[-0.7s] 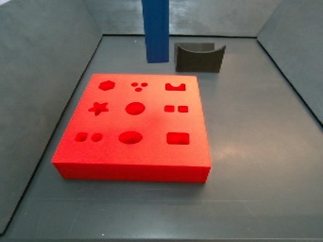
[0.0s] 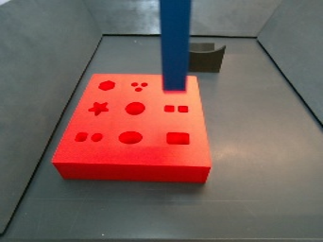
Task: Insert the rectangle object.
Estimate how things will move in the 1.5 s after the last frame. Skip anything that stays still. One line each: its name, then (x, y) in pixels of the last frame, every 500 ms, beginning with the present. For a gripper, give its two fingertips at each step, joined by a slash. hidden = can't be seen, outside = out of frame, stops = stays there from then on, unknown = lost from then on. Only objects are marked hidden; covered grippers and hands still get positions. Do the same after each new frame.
blue rectangular peg: (175, 39) (207, 73) (187, 88) (175, 97)
robot gripper: outside (191, 43)/(232, 41) (170, 63)/(208, 62) (157, 75)/(193, 75)

